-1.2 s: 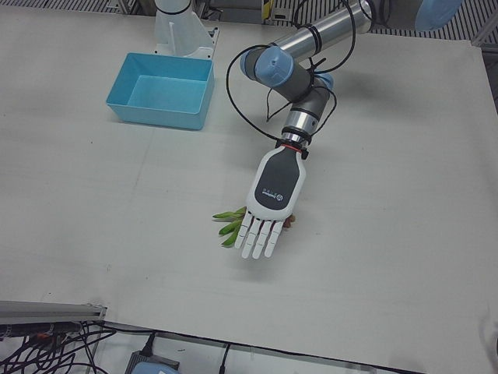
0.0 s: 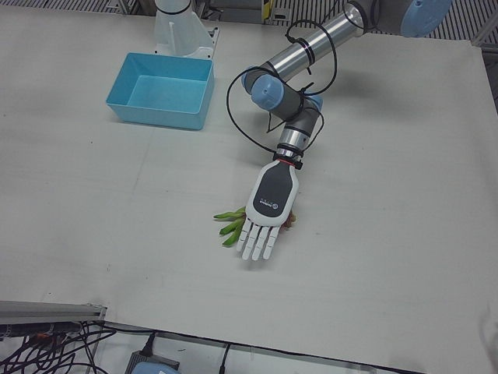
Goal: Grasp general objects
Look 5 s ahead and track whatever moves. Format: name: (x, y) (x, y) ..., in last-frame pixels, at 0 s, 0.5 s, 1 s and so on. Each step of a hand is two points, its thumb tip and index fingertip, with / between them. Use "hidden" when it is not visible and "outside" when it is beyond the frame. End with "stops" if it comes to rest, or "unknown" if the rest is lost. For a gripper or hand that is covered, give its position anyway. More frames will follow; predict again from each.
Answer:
red dragon fruit with green leaves: (261, 222) (261, 222) (259, 218) (224, 192) (161, 148) (113, 105) (95, 65) (101, 68) (112, 78) (123, 88) (139, 79)
five-fingered robot hand: (274, 213)/(265, 259) (272, 213)/(268, 253) (270, 208)/(269, 237) (236, 184)/(232, 207) (173, 145)/(164, 166) (125, 105)/(111, 124) (106, 63)/(91, 81) (112, 64)/(96, 84) (124, 73)/(105, 94) (135, 82)/(115, 105) (147, 76)/(129, 97)

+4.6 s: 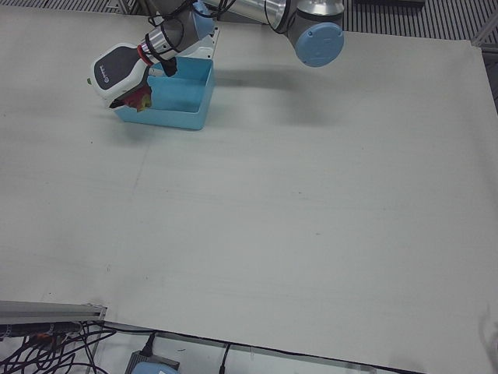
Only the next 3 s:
red dragon fruit with green leaves: (124, 90) (140, 78) (156, 67) (152, 57) (153, 55) (166, 72) (175, 83)
five-fingered robot hand: (136, 83)/(116, 106) (149, 75)/(131, 96) (161, 67)/(145, 86) (158, 60)/(143, 78) (152, 63)/(133, 78) (139, 85)/(107, 100) (130, 99)/(90, 115)

